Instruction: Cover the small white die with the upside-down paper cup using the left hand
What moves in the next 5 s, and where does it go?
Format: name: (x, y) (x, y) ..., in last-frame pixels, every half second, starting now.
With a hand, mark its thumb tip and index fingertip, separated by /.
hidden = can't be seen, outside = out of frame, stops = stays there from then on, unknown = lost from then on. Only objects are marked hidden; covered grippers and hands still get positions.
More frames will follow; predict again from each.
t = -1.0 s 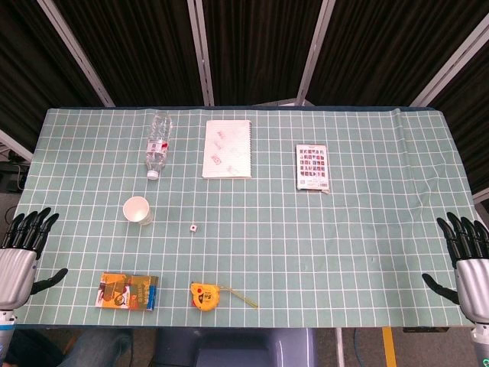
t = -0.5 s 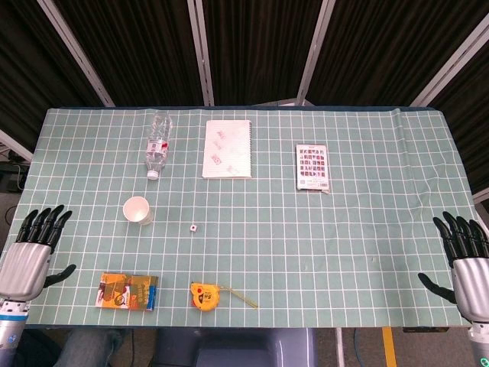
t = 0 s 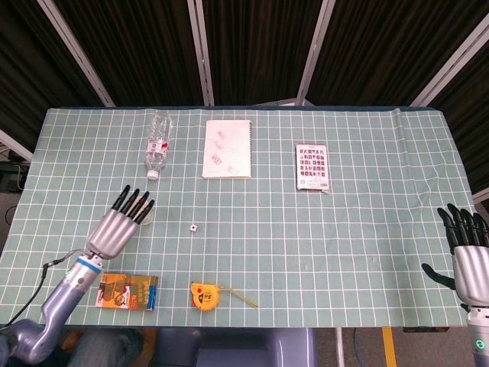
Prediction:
white paper cup: (138, 210) (138, 210) (140, 211) (147, 213) (148, 212) (144, 206) (144, 211) (144, 214) (144, 216) (147, 215) (168, 207)
left robot hand: (142, 224)/(154, 201) (150, 217)/(170, 200) (143, 220)/(156, 199) (144, 222)/(146, 200) (148, 224)/(147, 200) (140, 225)/(142, 174) (145, 220)/(156, 186) (153, 224)/(166, 192) (151, 225)/(160, 205) (157, 224)/(160, 203) (178, 216)/(173, 193)

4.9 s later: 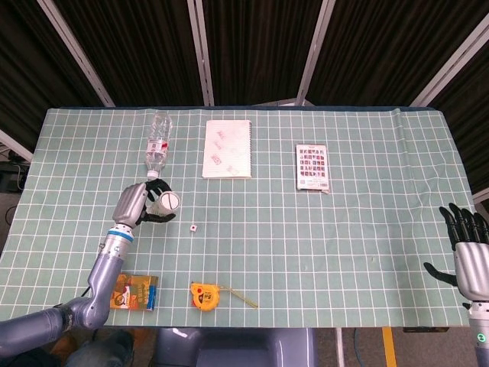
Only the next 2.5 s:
white paper cup: (163, 205) (184, 214) (192, 219) (194, 222) stops
left robot hand: (175, 216)/(170, 192) (191, 220)/(185, 196) (196, 224)/(190, 199) (187, 227)/(179, 182) (152, 237)/(142, 182) (106, 251)/(98, 196)

